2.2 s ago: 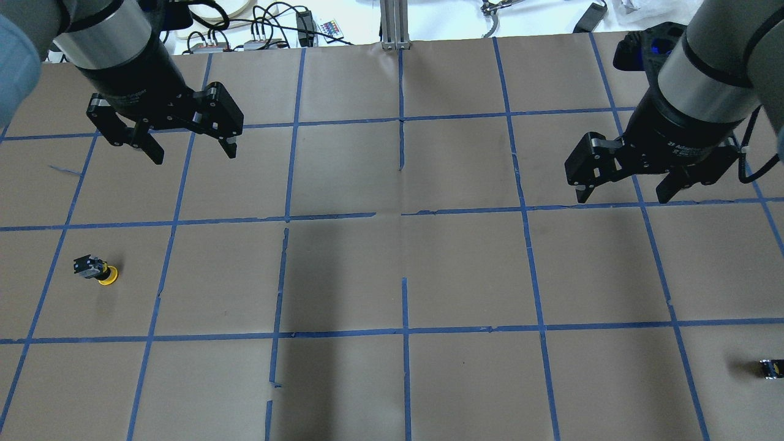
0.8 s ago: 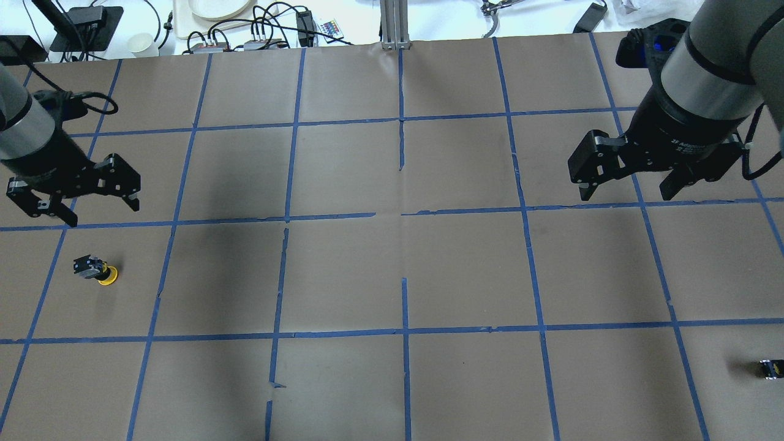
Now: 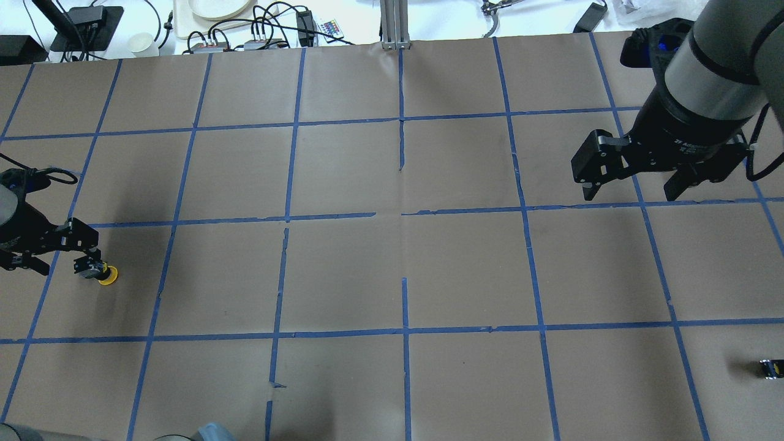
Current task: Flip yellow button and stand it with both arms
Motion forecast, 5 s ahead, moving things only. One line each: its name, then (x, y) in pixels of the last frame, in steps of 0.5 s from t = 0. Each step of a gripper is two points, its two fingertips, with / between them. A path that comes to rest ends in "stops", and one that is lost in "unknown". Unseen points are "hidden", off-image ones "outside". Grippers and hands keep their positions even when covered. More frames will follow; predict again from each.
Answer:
yellow push button: (96, 269) (96, 269) (96, 269) (96, 269) (98, 250) (157, 216) (244, 171) (334, 117) (396, 60) (417, 29) (427, 17)
robot's left gripper: (48, 270)/(96, 256) (57, 268)/(101, 258) (62, 272)/(104, 261) (73, 273)/(100, 266) (73, 254)/(93, 249) (139, 217)/(154, 210) (237, 183)/(249, 173) (331, 131)/(342, 118) (383, 72)/(391, 52) (401, 43)/(408, 12) (412, 33)/outside
robot's right gripper: (588, 195)/(663, 196) (590, 193)/(665, 193) (591, 194)/(666, 195) (591, 194)/(666, 195) (590, 194)/(665, 195) (583, 192)/(657, 197) (527, 163)/(586, 202) (504, 118)/(534, 182) (495, 46)/(502, 118) (491, 4)/(486, 74) outside/(478, 76)

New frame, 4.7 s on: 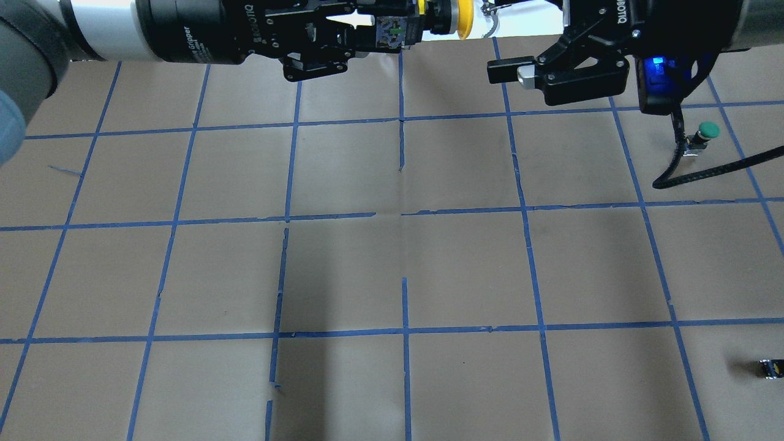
yellow push button: (423, 22) (429, 16) (429, 17) (429, 18) (429, 16) (429, 16) (429, 16) (429, 13) (431, 9) (444, 17) (473, 78)
robot's left gripper: (406, 40)/(412, 7) (413, 31)/outside (413, 33)/outside (413, 33)/outside (414, 31)/outside (414, 31)/outside (413, 31)/outside (413, 31)/outside (403, 41)/outside (384, 46)/outside (345, 73)/(362, 2)
robot's right gripper: (489, 1)/(484, 73) outside/(472, 76) outside/(463, 67) outside/(460, 53) outside/(453, 55) outside/(444, 60) outside/(440, 57) (435, 6)/(431, 39) outside/(431, 30) (452, 7)/(449, 42) (477, 64)/(480, 99)

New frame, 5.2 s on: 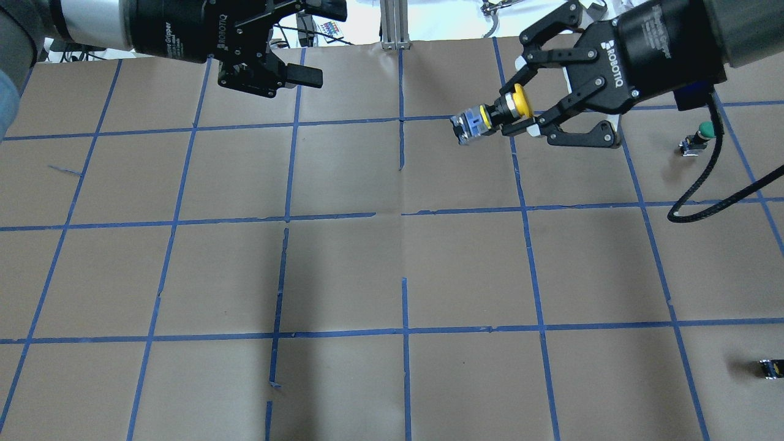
yellow push button: (490, 116) (578, 162) (667, 208) (719, 230) (737, 229) (741, 229) (735, 228) (731, 230) stops
robot's left gripper: (326, 78)/(349, 17) (271, 85)/(312, 48) (191, 105)/(250, 91) (188, 114)/(248, 109) (189, 117)/(247, 122) (188, 117)/(247, 123) (185, 118)/(245, 123) (188, 129)/(247, 134) (186, 128)/(246, 132) (180, 122)/(241, 127) (174, 119)/(236, 124)
robot's right gripper: (497, 103)/(505, 136) (573, 179)/(598, 197) (664, 213)/(689, 213) (720, 231)/(736, 220) (742, 239)/(753, 223) (742, 232)/(749, 215) (732, 232)/(735, 215) (729, 239)/(731, 222) (730, 243)/(732, 224) (729, 247)/(731, 223) (752, 232)/(756, 195)

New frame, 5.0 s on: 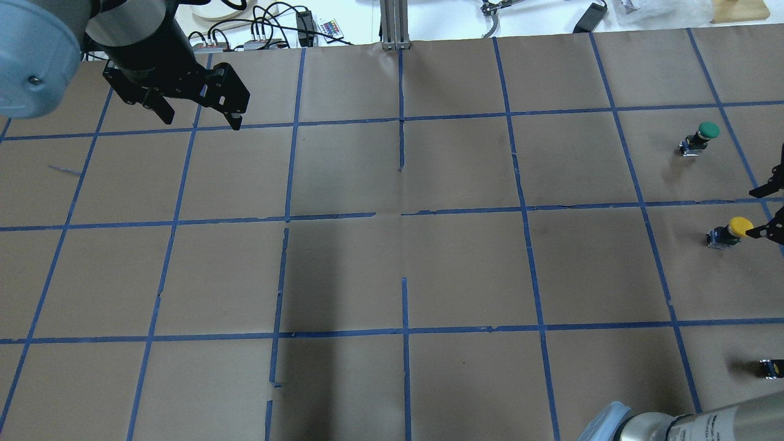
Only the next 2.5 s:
robot's left gripper: (174, 119)/(236, 124) (173, 117)/(235, 120) (175, 118)/(237, 120) (172, 120)/(234, 121) (179, 120)/(240, 120) (178, 107)/(239, 107)
robot's right gripper: (752, 232)/(756, 195) (763, 225)/(771, 192) (761, 206)/outside (647, 186)/(702, 170) (598, 182)/(666, 177) (578, 185)/(652, 185)

